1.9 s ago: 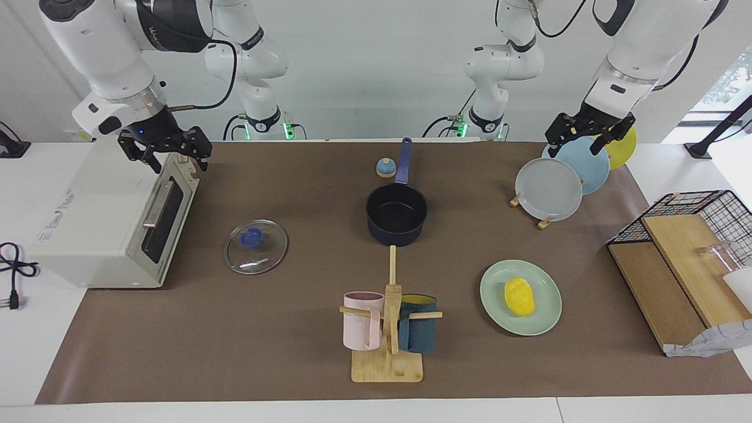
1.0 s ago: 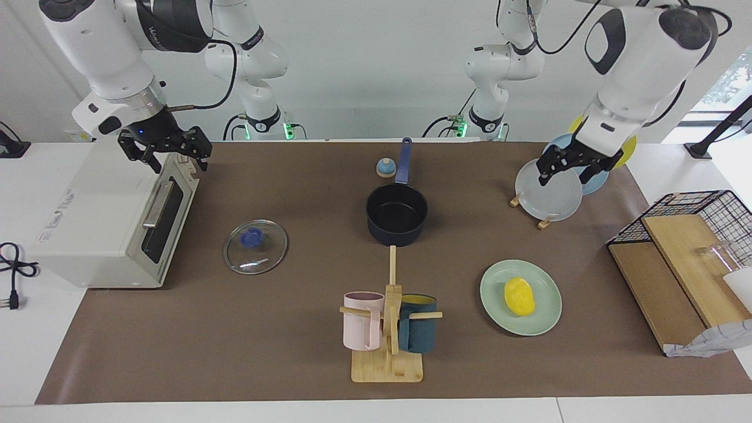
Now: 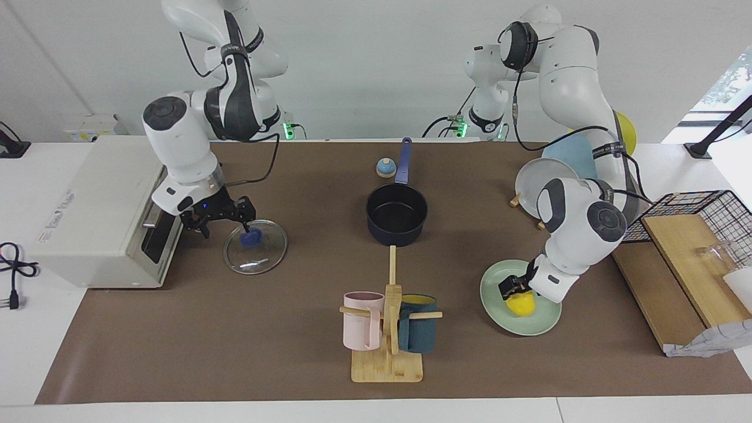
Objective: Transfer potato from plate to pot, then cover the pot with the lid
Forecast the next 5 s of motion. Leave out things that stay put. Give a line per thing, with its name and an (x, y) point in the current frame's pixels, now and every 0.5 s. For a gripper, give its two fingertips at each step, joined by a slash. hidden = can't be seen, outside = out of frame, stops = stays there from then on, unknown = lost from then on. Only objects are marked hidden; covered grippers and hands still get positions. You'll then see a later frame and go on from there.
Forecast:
yellow potato: (519, 296) (519, 296) (519, 296) (512, 234) (420, 205) (401, 210) (397, 210) stops
glass lid with blue knob: (256, 246) (256, 246) (256, 246) (256, 246) (256, 246) (258, 246) (269, 239) (292, 230) (311, 230) (341, 220) (383, 209)
robot's left gripper: (506, 298)/(538, 294) (510, 299)/(540, 295) (510, 301)/(531, 299) (507, 239)/(530, 236) (406, 205)/(428, 203) (390, 213)/(409, 211) (385, 213)/(404, 210) (383, 214)/(401, 211) (392, 211)/(423, 206) (472, 178)/(510, 175) (549, 158)/(588, 157)
robot's right gripper: (208, 235)/(246, 230) (223, 251)/(257, 246) (239, 246)/(272, 240) (239, 245)/(271, 239) (241, 242)/(269, 237) (246, 243)/(268, 238) (255, 239)/(278, 234) (278, 224)/(303, 220) (303, 224)/(328, 221) (321, 218)/(345, 216) (382, 198)/(404, 197)

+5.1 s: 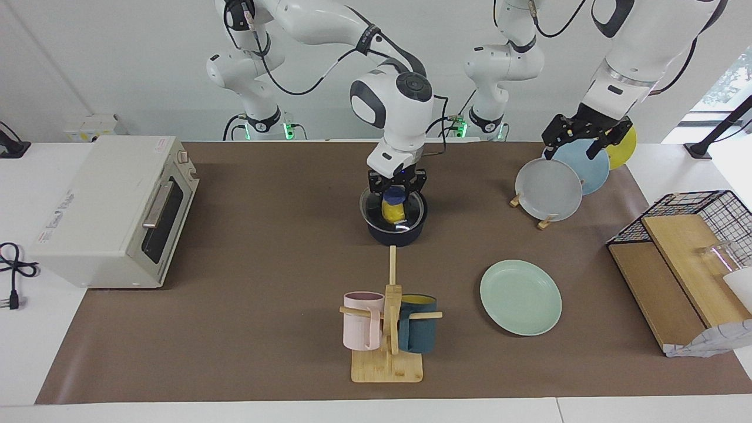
robot's right gripper: (381, 201)/(404, 200) (384, 203)/(406, 203) (387, 200)/(409, 201) (388, 199)/(410, 200) (388, 200)/(410, 201) (381, 199)/(413, 201) (372, 196)/(408, 199) (294, 194)/(336, 194) (197, 180)/(242, 178) (167, 170)/(211, 168) (163, 168)/(207, 167)

